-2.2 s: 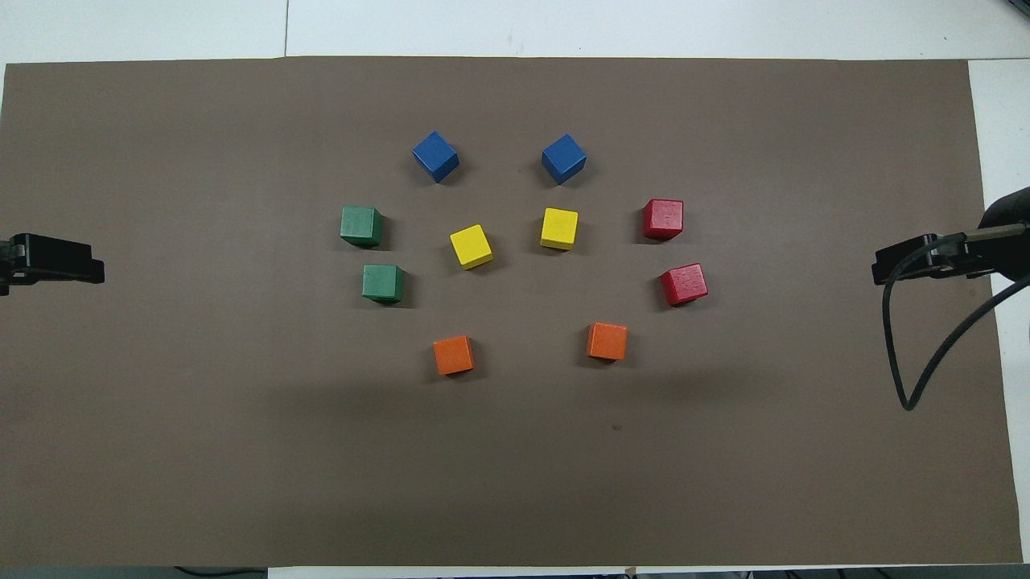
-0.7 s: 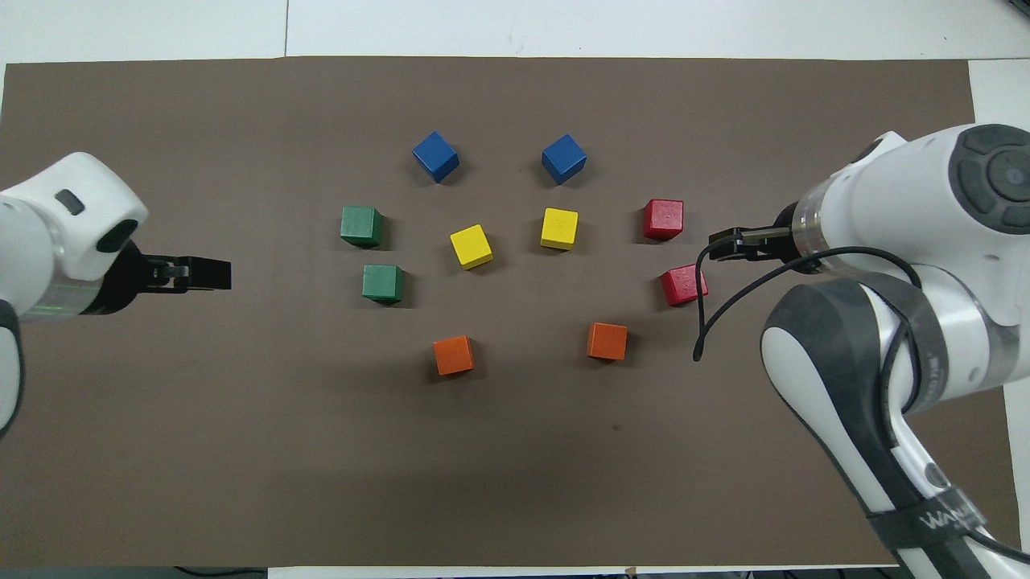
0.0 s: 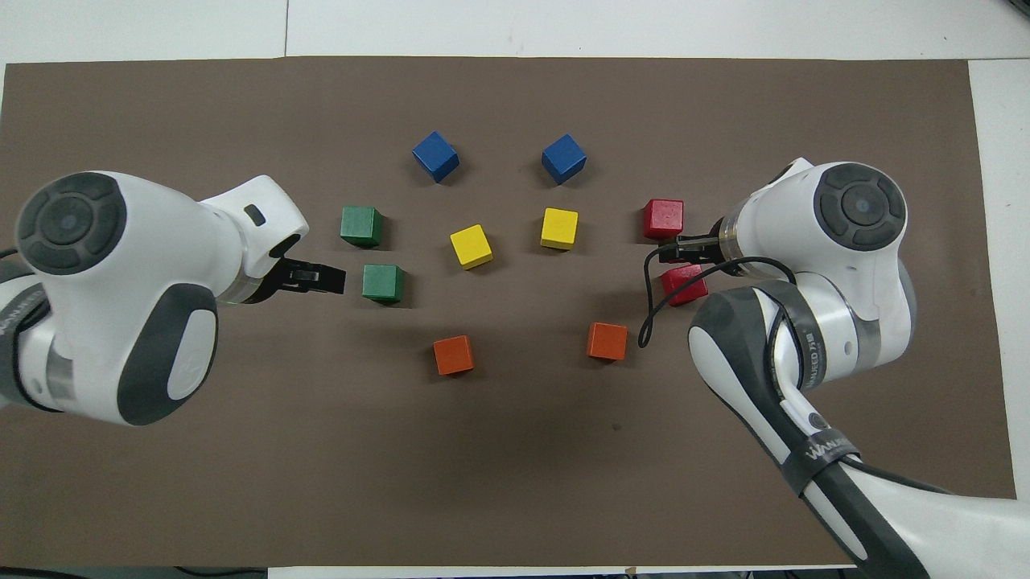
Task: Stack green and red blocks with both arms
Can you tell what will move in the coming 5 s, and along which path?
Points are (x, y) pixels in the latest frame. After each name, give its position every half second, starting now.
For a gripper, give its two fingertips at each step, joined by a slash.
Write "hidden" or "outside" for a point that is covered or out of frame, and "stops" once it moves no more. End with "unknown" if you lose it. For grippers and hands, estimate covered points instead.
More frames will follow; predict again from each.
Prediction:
green block: (381, 283) (381, 283) (381, 283) (381, 283) (383, 284) (378, 281) (267, 278) (131, 292) (115, 307) (126, 311) (131, 311)
red block: (682, 285) (682, 285) (682, 285) (699, 276) (782, 242) (824, 241) (819, 244) (817, 246) (813, 248) (811, 248) hidden
robot's left gripper: (331, 281)/(264, 274) (376, 287)/(316, 277) (401, 289)/(344, 282) (415, 292)/(360, 285) (417, 289)/(367, 284) (406, 287)/(375, 283) (278, 265)/(242, 266) (127, 300)/(92, 304) (135, 313)/(102, 316) (145, 314)/(113, 317) (153, 314)/(122, 317)
robot's right gripper: (736, 252)/(674, 253) (727, 263)/(668, 263) (709, 274)/(652, 276) (696, 276)/(663, 278) (830, 220)/(794, 225) (844, 231)/(809, 234) (842, 238)/(808, 241) (840, 237)/(807, 240) (837, 237)/(801, 240) (856, 233)/(798, 237) (873, 193)/(798, 195)

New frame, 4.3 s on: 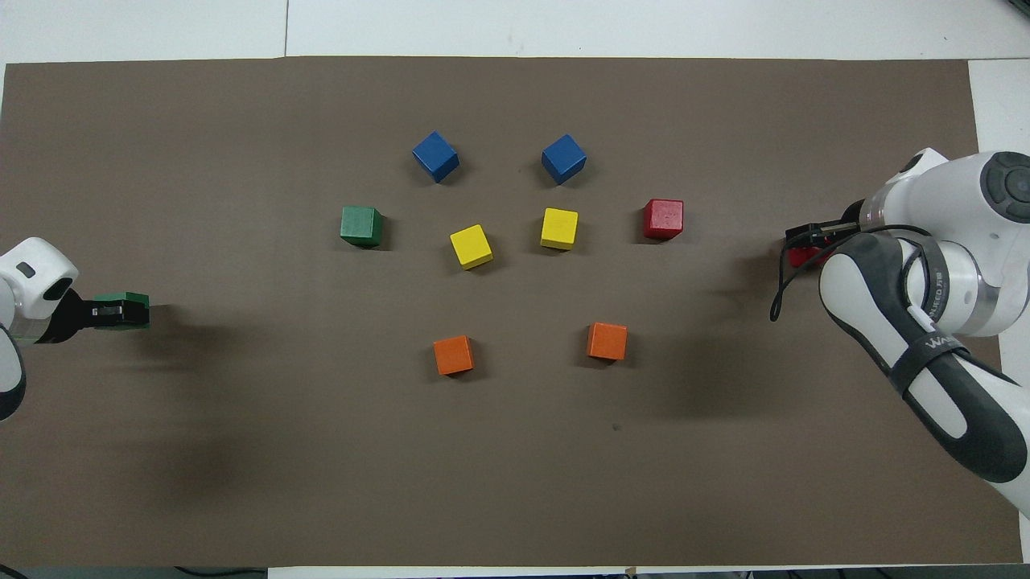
green block: (360, 225) (360, 225) (360, 225) (360, 225) (360, 225) (360, 225) (360, 225) (364, 227) (338, 221) (192, 233) (103, 270)
red block: (663, 219) (663, 219) (663, 219) (663, 219) (663, 219) (663, 219) (663, 219) (707, 211) (813, 214) (839, 233) (828, 244)
robot's left gripper: (140, 314)/(107, 318) (152, 314)/(120, 317) (152, 313)/(114, 315) (129, 273)/(69, 272) (278, 212)/(215, 209) (366, 219)/(308, 211) (379, 216)/(324, 207) (390, 233)/(339, 223) (370, 230)/(339, 224) (209, 229)/(172, 225) (101, 280)/(66, 273)
robot's right gripper: (851, 235)/(794, 240) (891, 205)/(822, 211) (774, 187)/(704, 187) (724, 181)/(661, 178) (706, 187)/(648, 180) (692, 198)/(637, 190) (685, 208)/(638, 202) (701, 207)/(668, 205) (854, 197)/(817, 201) (858, 215)/(823, 218) (845, 231)/(811, 234)

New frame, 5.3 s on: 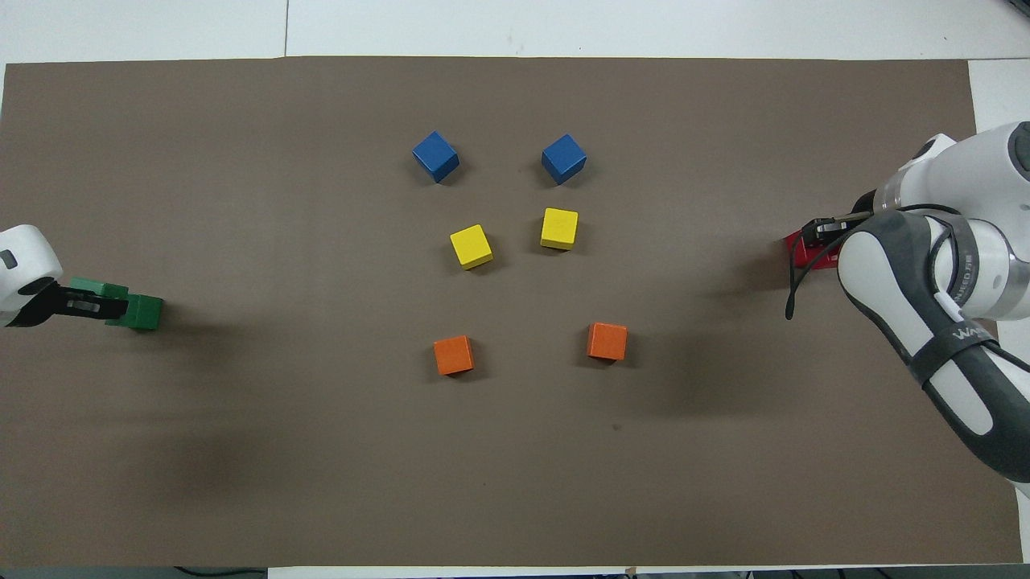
robot's left gripper: (118, 305)/(84, 299) (130, 315)/(97, 309) (127, 314)/(94, 308) (134, 315)/(76, 303) (103, 295)/(40, 282) (63, 245)/outside (62, 242)/outside (49, 261)/outside (41, 285)/outside (68, 280)/outside (56, 277)/outside
robot's right gripper: (843, 237)/(809, 239) (842, 234)/(808, 237) (842, 236)/(808, 239) (842, 235)/(808, 238) (843, 235)/(807, 238) (857, 233)/(799, 238) (877, 229)/(815, 236) (926, 264)/(852, 274) (972, 287)/(890, 298) (970, 247)/(888, 257) (970, 248)/(889, 259)

